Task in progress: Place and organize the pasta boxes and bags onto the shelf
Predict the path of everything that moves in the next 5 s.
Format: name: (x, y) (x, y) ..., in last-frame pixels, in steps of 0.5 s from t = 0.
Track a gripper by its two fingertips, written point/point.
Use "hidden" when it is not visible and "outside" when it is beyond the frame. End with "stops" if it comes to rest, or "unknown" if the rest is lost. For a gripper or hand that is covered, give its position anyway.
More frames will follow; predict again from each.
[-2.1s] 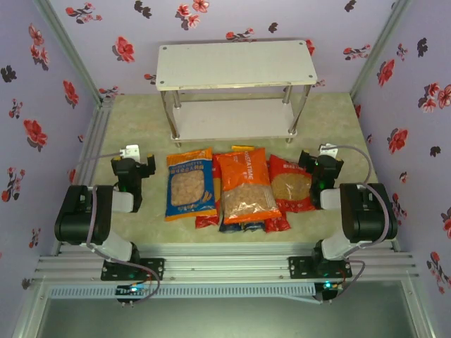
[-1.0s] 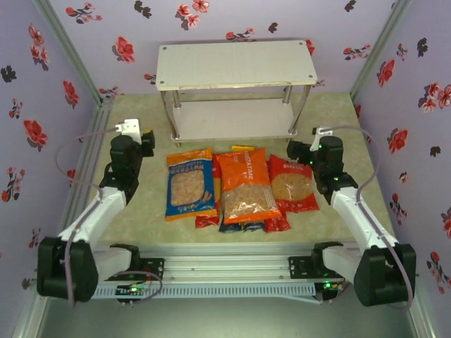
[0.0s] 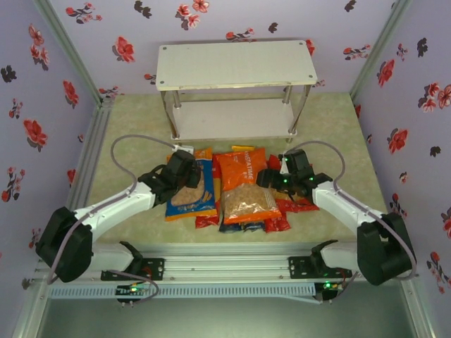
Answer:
blue and orange pasta bag: (190, 184) (190, 184) (190, 184) (188, 185) (180, 187) (167, 186) stops
robot's left gripper: (186, 169)/(196, 170) (192, 176)/(203, 177) (196, 176)/(208, 178) (198, 178)/(208, 181) (187, 183)/(197, 186) (171, 183)/(183, 184) (182, 181)/(200, 183) (194, 197)/(214, 199) (197, 203)/(219, 206) (200, 204)/(223, 207) (196, 205)/(219, 208)
robot's right gripper: (259, 180)/(276, 184) (255, 180)/(271, 184) (253, 178)/(270, 182) (253, 178)/(270, 182) (253, 178)/(270, 182) (252, 178)/(270, 182) (252, 177)/(270, 181) stops

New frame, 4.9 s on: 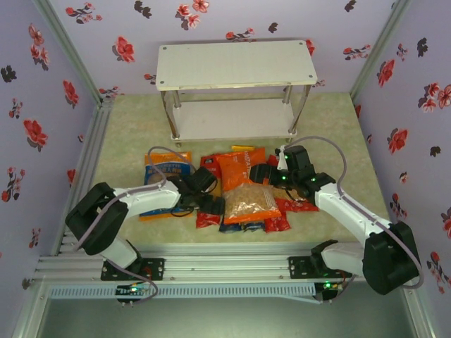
red spaghetti pack: (209, 191) (206, 189) (206, 183) (198, 174) (197, 153) (195, 133) (195, 122) (197, 124) stops
robot's left gripper: (196, 205)/(219, 208) (199, 205)/(211, 207) (204, 202)/(207, 202) (193, 191)/(196, 191) (190, 156)/(193, 157) (192, 141)/(195, 141) (191, 138)/(197, 138) (186, 130)/(207, 130) (201, 141)/(221, 145) (212, 191)/(228, 191) (222, 189)/(236, 190)

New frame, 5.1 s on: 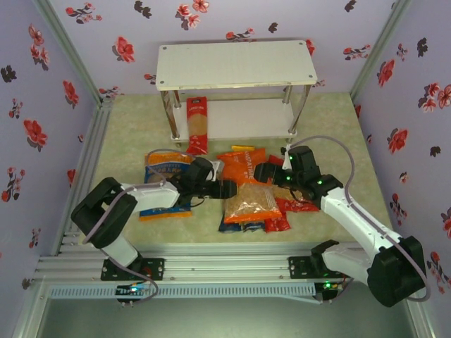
large orange pasta bag: (247, 186) (249, 185) (230, 187) (207, 190) (195, 191) stops
yellow spaghetti pack: (246, 184) (246, 184) (246, 184) (246, 184) (246, 184) (246, 184) (246, 184) (246, 184) (246, 182) (246, 175) (247, 163)
robot's left gripper: (224, 189)/(237, 189) (234, 186)/(234, 186) (217, 179)/(217, 179) (187, 186)/(187, 186) (170, 186)/(178, 185) (166, 173)/(178, 171) (170, 175)/(182, 173) (171, 175)/(183, 172) stops
robot's right gripper: (257, 172)/(278, 176) (257, 172)/(278, 177) (257, 173)/(278, 177) (256, 173)/(277, 178) (256, 174)/(277, 178) (244, 194)/(267, 194) (236, 194)/(260, 192) (233, 193)/(257, 190) (240, 195)/(255, 193) (244, 191)/(247, 191) (246, 180)/(250, 179)

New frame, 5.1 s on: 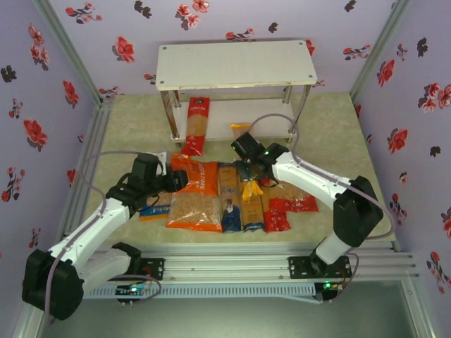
yellow spaghetti pack: (247, 161) (247, 134) (242, 120) stops
red macaroni bag: (292, 184) (292, 184) (292, 184) (292, 184) (292, 184) (292, 184) (292, 184) (292, 184) (295, 184) (302, 185) (306, 186)
robot's left gripper: (175, 178)/(186, 176) (183, 180)/(194, 180) (186, 178)/(197, 178) (186, 179)/(197, 179) (186, 179)/(198, 179) (187, 180)/(199, 180) (195, 184)/(204, 186) (215, 186)/(225, 189) (228, 187)/(238, 190) (240, 189)/(250, 192) (244, 190)/(253, 193)
robot's right gripper: (247, 173)/(250, 172) (247, 145)/(250, 145) (242, 133)/(246, 133) (244, 127)/(247, 127) (241, 125)/(252, 125) (234, 126)/(255, 127) (260, 130)/(279, 133) (265, 179)/(273, 180) (267, 181)/(275, 182) (278, 186)/(289, 189) (274, 188)/(290, 193)

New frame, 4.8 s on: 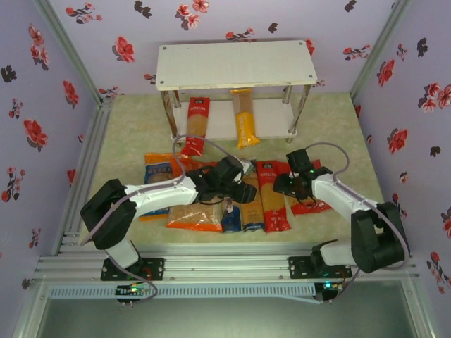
robot's left gripper: (244, 190)/(254, 194) (234, 185)/(245, 188) (222, 183)/(234, 185) (219, 184)/(231, 186) (217, 184)/(229, 185) (213, 184)/(224, 185) (210, 184)/(221, 185) (208, 184)/(219, 185) (206, 184)/(217, 185) stops
robot's right gripper: (278, 187)/(291, 191) (266, 199)/(285, 202) (265, 204)/(284, 207) (265, 204)/(282, 207) (269, 203)/(275, 204) (275, 200)/(279, 201) (279, 200)/(283, 200) (273, 201)/(277, 201) (264, 202)/(282, 205) (261, 204)/(282, 207) (269, 200)/(288, 204)

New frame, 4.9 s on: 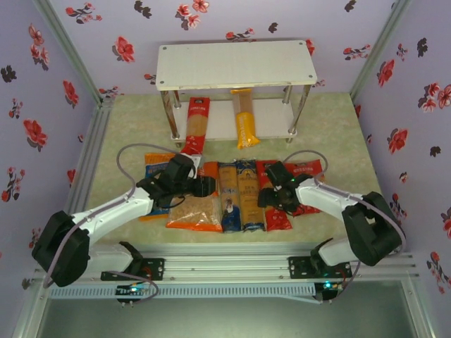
red spaghetti pack: (273, 195) (275, 193) (277, 190) (279, 192) (282, 184) (254, 150) (236, 130) (229, 123) (225, 120) (223, 122) (220, 124)
robot's left gripper: (203, 183)/(214, 183) (203, 183)/(213, 184) (201, 183)/(212, 184) (199, 182)/(209, 182) (191, 180)/(202, 181) (184, 172)/(196, 173) (178, 169)/(191, 170) (177, 169)/(190, 170) (174, 168)/(188, 169) (172, 169)/(187, 170) (171, 170)/(185, 171)
robot's right gripper: (265, 203)/(284, 206) (266, 201)/(289, 205) (272, 201)/(278, 202) (274, 201)/(278, 202) (284, 195)/(288, 196) (256, 166)/(260, 166) (230, 137)/(234, 138) (222, 130)/(226, 131) (222, 130)/(226, 131) (216, 123)/(225, 125) (216, 119)/(227, 121)

